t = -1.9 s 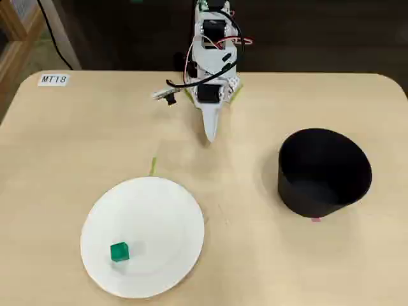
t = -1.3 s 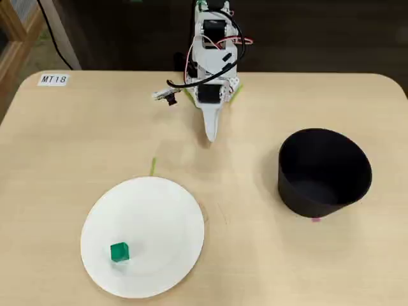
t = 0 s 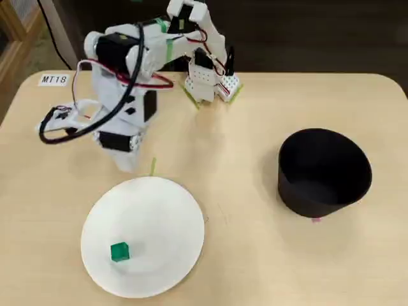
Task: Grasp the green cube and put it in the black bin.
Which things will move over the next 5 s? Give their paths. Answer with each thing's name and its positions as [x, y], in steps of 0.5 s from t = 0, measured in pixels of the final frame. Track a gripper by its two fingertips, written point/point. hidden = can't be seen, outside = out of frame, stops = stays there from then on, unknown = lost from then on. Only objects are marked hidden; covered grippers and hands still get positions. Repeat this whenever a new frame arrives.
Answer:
green cube: [120, 252] [120, 252] [120, 252] [120, 252] [120, 252] [120, 252] [120, 251] [119, 249] [120, 249] [138, 233] [265, 164]
white robot gripper: [127, 169]/[126, 171] [133, 204]/[131, 211] [136, 229]/[134, 243] [131, 237]/[127, 258] [121, 242]/[115, 266] [123, 245]/[116, 272] [123, 245]/[116, 271] [121, 245]/[115, 261] [121, 245]/[116, 259] [136, 235]/[130, 247] [255, 177]/[266, 176]

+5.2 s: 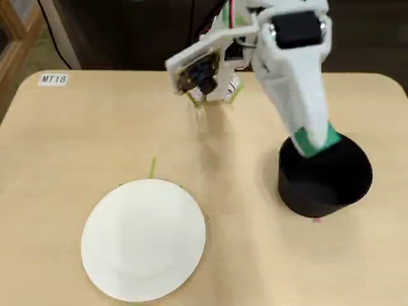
green cube: [316, 136] [298, 43] [327, 1] [319, 143] [323, 150] [318, 189] [308, 200] stops
white robot gripper: [303, 154]/[320, 147] [287, 63]/[299, 44] [321, 23]/[334, 0] [312, 150]/[324, 155] [317, 146]/[333, 153] [311, 148]/[337, 156] [277, 149]/[280, 151] [223, 146]/[224, 148] [222, 140]/[223, 142] stops

